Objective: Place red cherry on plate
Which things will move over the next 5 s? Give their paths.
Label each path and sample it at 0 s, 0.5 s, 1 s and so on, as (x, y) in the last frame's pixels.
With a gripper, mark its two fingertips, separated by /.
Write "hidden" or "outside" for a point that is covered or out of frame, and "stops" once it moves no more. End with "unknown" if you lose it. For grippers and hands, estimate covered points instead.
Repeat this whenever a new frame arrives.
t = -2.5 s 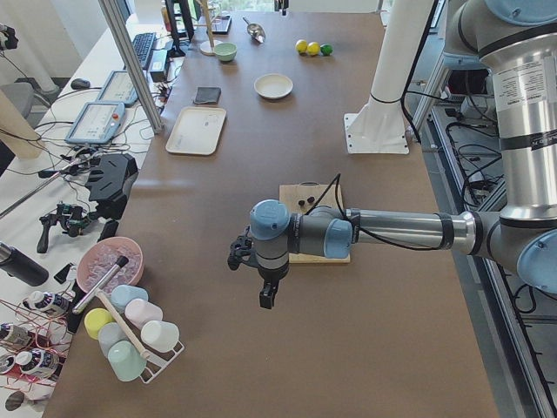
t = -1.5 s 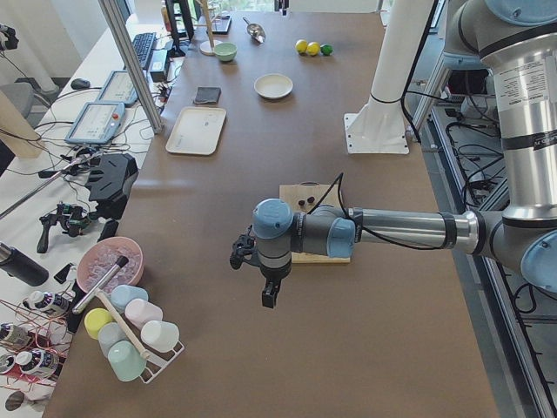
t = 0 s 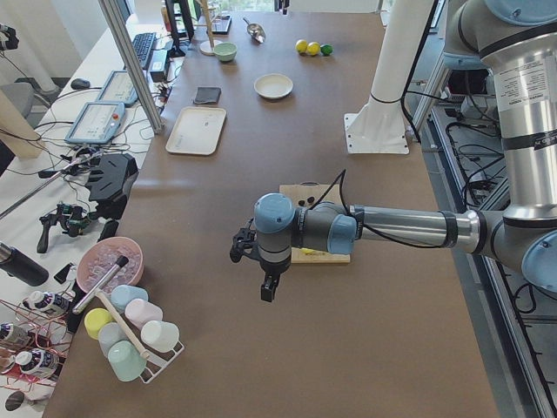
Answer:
cream round plate: (273, 85) (273, 85) (273, 85) (273, 85) (273, 85) (273, 85) (273, 86) (273, 86) (274, 88) (283, 101) (291, 114)
robot's left gripper: (270, 297)/(281, 269) (271, 294)/(281, 267) (271, 290)/(282, 263) (270, 293)/(281, 265) (270, 292)/(280, 264) (271, 292)/(281, 264) (271, 291)/(282, 264) (270, 290)/(281, 262) (270, 289)/(280, 261) (272, 276)/(279, 248) (285, 239)/(285, 213)
robot's right gripper: (286, 17)/(282, 11) (288, 17)/(283, 12) (287, 23)/(282, 19) (285, 45)/(280, 41) (283, 69)/(279, 64) (281, 74)/(278, 70) (277, 77)/(274, 72) (274, 79)/(273, 76) (272, 78)/(272, 78) (277, 83)/(277, 83) (292, 105)/(293, 105)

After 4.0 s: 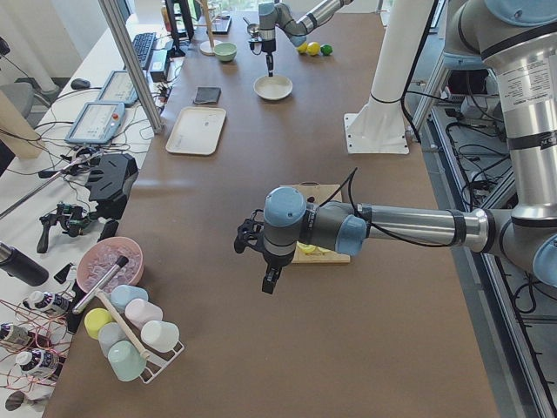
cream round plate: (273, 87) (282, 100) (291, 113) (296, 122) (299, 126) (301, 130) stops
pair of dark red cherries: (306, 201) (306, 201) (306, 201) (306, 201) (306, 201) (306, 201) (306, 201) (306, 201) (305, 192) (300, 165) (299, 147)
robot's left gripper: (270, 289)/(280, 261) (271, 277)/(279, 249) (284, 241)/(285, 214) (300, 215)/(297, 192) (302, 209)/(300, 188) (299, 209)/(298, 190) (302, 211)/(301, 194) (304, 211)/(304, 198) (303, 205)/(303, 200) (299, 175)/(299, 172) (296, 131)/(296, 129)
robot's right gripper: (273, 78)/(272, 78) (276, 83)/(276, 82) (292, 104)/(292, 104) (299, 113)/(299, 113) (302, 118)/(302, 117) (303, 119)/(303, 119) (295, 111)/(296, 107) (286, 96)/(288, 91) (288, 88)/(289, 83) (284, 78)/(285, 74) (280, 56)/(280, 53)

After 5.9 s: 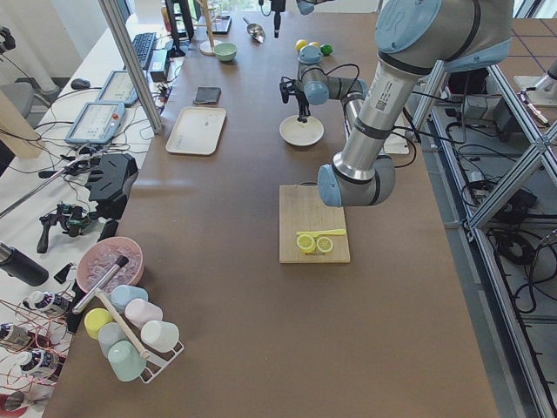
pair of dark red cherries: (302, 120) (298, 130) hidden hidden hidden (297, 133) stops
robot's left gripper: (302, 121)/(302, 118) (292, 130)/(288, 115) (269, 156)/(271, 139) (247, 198)/(257, 180) (244, 246)/(255, 221) (248, 276)/(255, 248) (247, 284)/(253, 253) (251, 287)/(257, 257) (255, 291)/(260, 260) stops
robot's right gripper: (278, 40)/(278, 38) (277, 38)/(277, 35) (273, 28)/(271, 24) (271, 12)/(269, 7) (273, 5)/outside (275, 4)/outside (277, 6)/outside (279, 7)/(278, 1) stops

